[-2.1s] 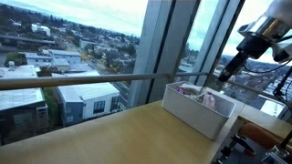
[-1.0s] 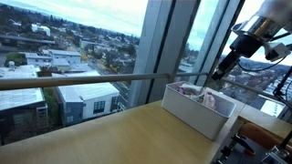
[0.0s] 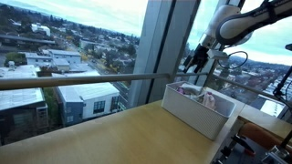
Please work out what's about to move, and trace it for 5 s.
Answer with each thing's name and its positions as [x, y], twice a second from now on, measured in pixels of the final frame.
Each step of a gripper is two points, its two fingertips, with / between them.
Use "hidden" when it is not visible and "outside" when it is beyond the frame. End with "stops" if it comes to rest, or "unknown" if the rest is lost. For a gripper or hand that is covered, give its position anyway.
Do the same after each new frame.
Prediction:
off-white cloth: [193, 93] [193, 93] [196, 100] [197, 104] [195, 94] [189, 73] [177, 49] [168, 75] [159, 100] [151, 117] [145, 125]
peach cloth: [206, 100] [206, 101] [208, 106] [207, 108] [202, 99] [192, 79] [176, 58] [169, 81] [161, 104] [158, 120] [158, 128]
gripper: [194, 73]/[185, 73] [199, 90]/[189, 92] [203, 106]/[193, 108] [200, 111]/[192, 113] [191, 98]/[188, 98] [186, 64]/[185, 64] [172, 27]/[171, 26] [151, 57]/[149, 57] [156, 87]/[153, 88] [169, 78]/[160, 79] [191, 63]/[180, 62]

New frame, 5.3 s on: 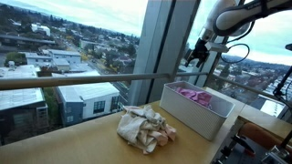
pink cloth: [194, 97] [194, 97] [193, 99] [192, 100] [190, 99] [186, 90] [181, 59] [169, 21] [157, 0] hidden hidden
purple patterned garment: [197, 105] [197, 105] [197, 105] [195, 106] [193, 106] [191, 100] [183, 79] [171, 51] [157, 32] [145, 27] [137, 30]
gripper: [197, 67]/[186, 67] [194, 86]/[184, 85] [194, 103]/[185, 104] [189, 107]/[182, 109] [185, 106]/[183, 106] [183, 93]/[182, 93] [181, 59]/[180, 59] [172, 19]/[170, 17] outside outside outside

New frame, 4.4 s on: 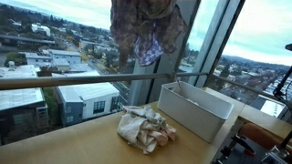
pink cloth: hidden hidden hidden [136, 25] [138, 62] [140, 94] [138, 134] [135, 141] stops
purple patterned garment: [147, 26] [139, 29] [130, 32] [142, 59] [145, 91] [148, 124] [144, 143] [144, 147] stops
gripper: outside outside outside [140, 22]/[138, 21] [138, 60]/[136, 60] [141, 89]/[138, 90] [154, 101]/[149, 106] [159, 79]/[149, 84] [160, 78]/[150, 82] [175, 75]/[166, 77] [191, 81]/[182, 82]

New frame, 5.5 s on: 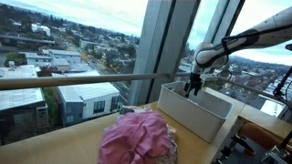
pink cloth: [135, 141] [135, 141] [135, 141] [135, 141] [135, 141] [135, 141] [135, 141] [135, 142] [135, 144] stops
cream knit cloth: [189, 107] hidden hidden hidden [185, 90] [179, 68] [165, 67] [152, 67] [152, 93] [156, 120] [156, 119]
dark teal garment: hidden hidden hidden hidden hidden [176, 91] [159, 101] [142, 111] [137, 123] [136, 132] [137, 132]
gripper: [195, 96]/[187, 98] [192, 112]/[185, 115] [188, 113]/[184, 115] [186, 113]/[186, 113] [185, 93]/[185, 93] [182, 62]/[182, 62] [170, 30]/[170, 30] [152, 50]/[152, 50] [159, 103]/[159, 103] [165, 115]/[163, 120] [181, 79]/[174, 85]

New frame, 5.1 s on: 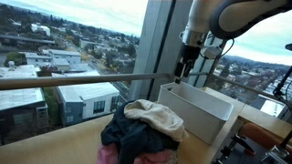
gripper: [185, 78]/[177, 83] [202, 90]/[195, 94] [204, 107]/[197, 111] [199, 116]/[193, 121] [195, 120]/[192, 123] [192, 116]/[192, 116] [192, 91]/[192, 91] [194, 100]/[190, 102] [197, 115]/[191, 119] [197, 120]/[192, 124] [193, 120]/[192, 121]

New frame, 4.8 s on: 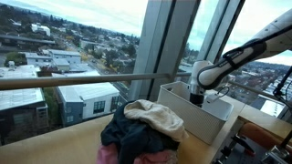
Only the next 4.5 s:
cream knit cloth: [156, 119] [156, 119] [156, 119] [156, 121] [157, 127] stops
brown plush toy: hidden hidden [177, 85] [160, 97] [157, 121] [158, 116] stops
gripper: [195, 121]/[192, 124] [191, 105]/[190, 105] [182, 78]/[181, 78] [161, 99]/[160, 100] [159, 126]/[157, 130] [168, 104]/[161, 111] [187, 85]/[181, 88] [192, 89]/[186, 92] [186, 95]/[180, 98] [181, 99]/[174, 103]

